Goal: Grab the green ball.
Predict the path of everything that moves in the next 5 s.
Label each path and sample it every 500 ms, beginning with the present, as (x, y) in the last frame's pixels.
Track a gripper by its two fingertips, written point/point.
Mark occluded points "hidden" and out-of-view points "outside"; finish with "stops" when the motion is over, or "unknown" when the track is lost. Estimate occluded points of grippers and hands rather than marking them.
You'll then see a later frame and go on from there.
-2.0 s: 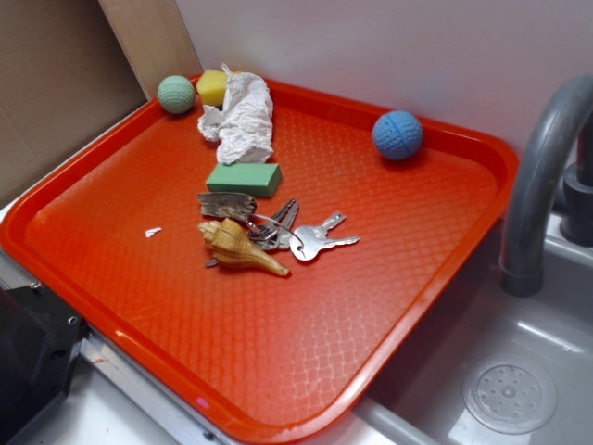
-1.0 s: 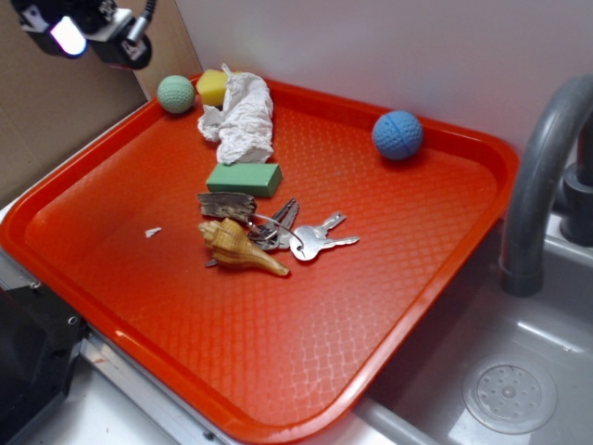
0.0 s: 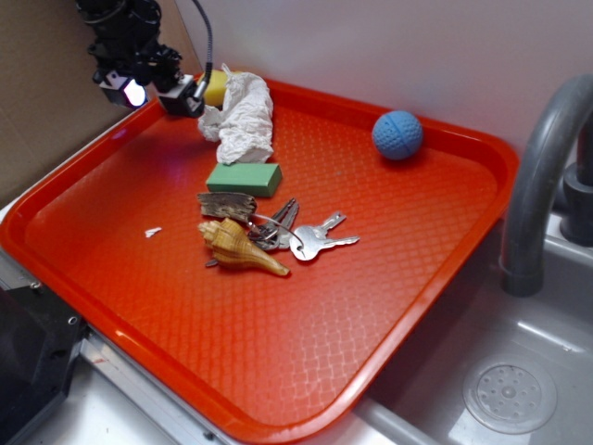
green dimpled ball: (176, 95) hidden (182, 88) (184, 88) (185, 88) (188, 87) (190, 87) (190, 87) (190, 87) (196, 85) (199, 85)
crumpled white paper towel: (240, 116) (249, 117) (253, 115) (251, 116) (242, 118) stops
robot's right gripper: (138, 99)/(184, 106) (179, 108)/(224, 118) (192, 90)/(238, 98) (200, 93)/(233, 99) (200, 94)/(227, 101) (148, 53)/(195, 61) (134, 65)/(186, 69) (140, 73)/(193, 70) (153, 77)/(203, 81) (175, 78)/(211, 86) (184, 78)/(205, 84)

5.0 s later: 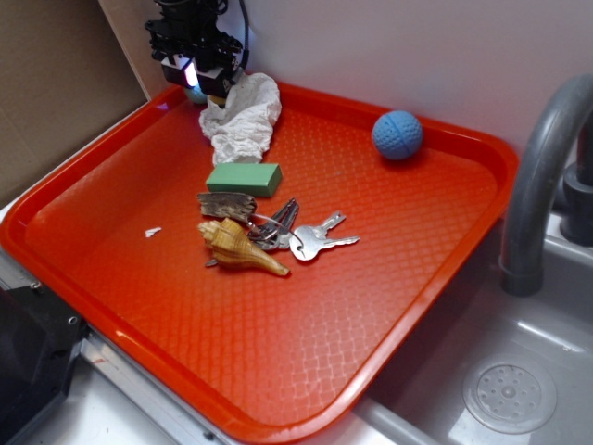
green dimpled ball: (199, 85) (197, 87) (189, 95) (190, 92) stops
robot's right gripper: (184, 78)/(205, 84) (184, 78)/(196, 81) (154, 70)/(167, 73) (149, 78)/(171, 82) (136, 79)/(189, 66) (148, 97)/(203, 78) (146, 94)/(198, 70) (148, 89)/(195, 59) (155, 102)/(203, 75) (163, 105)/(211, 82) (178, 103)/(214, 88)

